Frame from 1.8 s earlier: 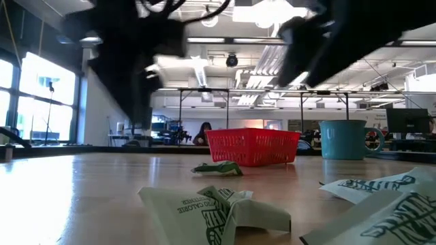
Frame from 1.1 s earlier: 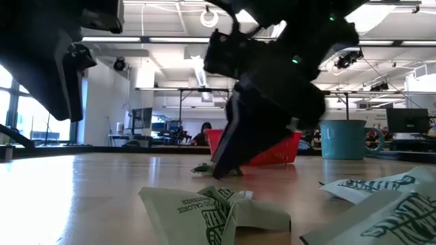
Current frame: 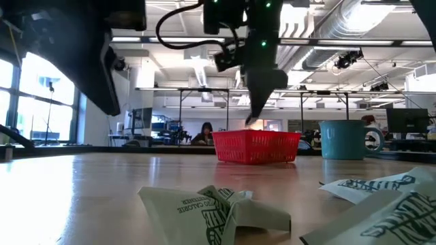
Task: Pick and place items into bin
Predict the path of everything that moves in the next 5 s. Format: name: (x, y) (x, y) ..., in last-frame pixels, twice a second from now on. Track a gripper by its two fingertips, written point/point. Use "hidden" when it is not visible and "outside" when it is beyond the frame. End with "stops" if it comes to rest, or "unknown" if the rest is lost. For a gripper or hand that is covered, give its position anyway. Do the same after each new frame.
pale green sweetener packet: (223, 198) (223, 198) (223, 198) (207, 191) (179, 177) (227, 118) hidden hidden hidden hidden hidden
pale green sweetener packet: (347, 185) (347, 185) (347, 185) (347, 185) (347, 185) (347, 185) (347, 185) (347, 185) (344, 185) (338, 184) (322, 177)
pale green sweetener packet: (383, 186) (383, 186) (381, 186) (383, 186) (383, 186) (383, 186) (383, 186) (383, 186) (380, 186) (372, 186) (359, 186)
robot's left gripper: (118, 114)/(114, 112) (165, 123)/(172, 108) (196, 125)/(220, 98) (202, 189)/(243, 178) (165, 197)/(166, 198) (233, 100)/(234, 100) (253, 107)/(262, 105) (165, 81)/(172, 76) (85, 87)/(92, 80) (88, 86)/(96, 80) (88, 86)/(96, 80)
robot's right gripper: (257, 116)/(256, 115) (274, 96)/(269, 91) (322, 69)/(318, 62) (393, 101)/(376, 84) (417, 97)/(399, 81) outside/(433, 74) outside/(435, 81) outside/(356, 102) outside/(355, 162) outside/(336, 174) (353, 210)/(321, 193)

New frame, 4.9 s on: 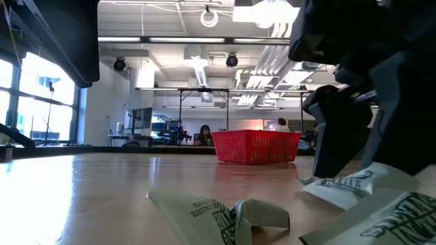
twisted green sweetener packet: (217, 220) (217, 220) (217, 220) (217, 220) (217, 220) (217, 220) (197, 215) (232, 187) (241, 178) (240, 177) (227, 171)
pale green sweetener packet: (327, 182) (302, 156) (280, 140) (261, 131) (258, 129) stops
pale green sweetener packet: (361, 186) (348, 183) (343, 182) stops
robot's left gripper: (88, 86)/(96, 80) (85, 87)/(92, 83) (87, 87)/(93, 83) (100, 83)/(108, 75) (157, 141)/(199, 108) (161, 202)/(299, 119) (141, 243)/(171, 241) (197, 194)/(197, 194) (242, 92)/(242, 92) (233, 138)/(268, 131) (232, 183)/(237, 187)
robot's right gripper: (360, 208)/(320, 190) (321, 194)/(319, 193) (273, 92)/(273, 92) (265, 107)/(270, 106) (326, 97)/(323, 92) (336, 89)/(334, 86) (332, 87)/(333, 84) (340, 91)/(342, 84) (395, 80)/(387, 74) (415, 78)/(400, 74) (412, 81)/(399, 76)

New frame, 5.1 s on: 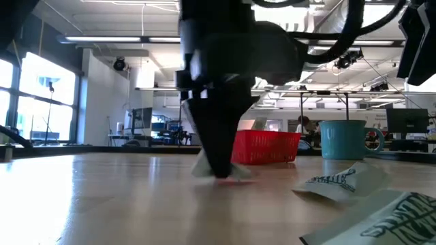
twisted green sweetener packet: (221, 168) (253, 91) (318, 158) (318, 159) (318, 159) (317, 159) (305, 139) (249, 103) (246, 127) stops
robot's left gripper: (224, 175)/(225, 175) (249, 93)/(250, 93) (223, 99)/(236, 96) (184, 72)/(192, 70) (89, 89)/(100, 85) (65, 97)/(73, 95) (69, 97)/(77, 97) (162, 64)/(176, 34) (198, 56)/(216, 23) (225, 83)/(240, 63) (225, 81)/(238, 61)
robot's right gripper: (411, 82)/(399, 77) (419, 77)/(405, 73) outside/(422, 69) (375, 143)/(358, 131) (321, 153)/(317, 145) (320, 163)/(318, 159) (319, 140)/(319, 140) (259, 107)/(261, 108) (274, 99)/(279, 101) (324, 77)/(310, 82) (363, 59)/(331, 70)

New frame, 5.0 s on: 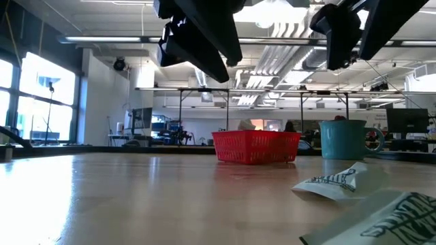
pale green sweetener packet: (343, 182) (343, 182) (337, 180) (327, 176) hidden hidden hidden hidden hidden hidden hidden
pale green sweetener packet: (384, 224) (384, 224) (384, 224) (384, 224) (384, 224) (384, 224) (384, 224) (370, 225) (297, 172) (252, 133) (252, 127)
robot's left gripper: (225, 81)/(238, 61) (295, 62)/(304, 28) (356, 115)/(373, 107) (337, 180)/(331, 193) (294, 107)/(294, 107) (243, 119)/(247, 118) (251, 80)/(259, 51) (378, 210)/outside (268, 206)/(278, 216) (264, 69)/(265, 69) (255, 85)/(270, 71)
robot's right gripper: (363, 59)/(331, 70) outside/(422, 50) outside outside outside outside outside/(418, 40) outside/(390, 53) outside/(410, 63) outside outside/(435, 53)

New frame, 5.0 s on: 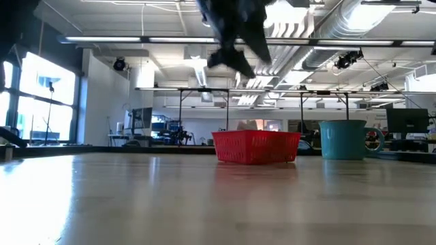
robot's left gripper: (255, 85)/(270, 71) outside (147, 28)/outside (106, 56)/(89, 21) (90, 99)/(79, 70) stops
robot's right gripper: outside/(435, 53) outside outside (346, 18)/(337, 48) (341, 64)/(340, 85) stops

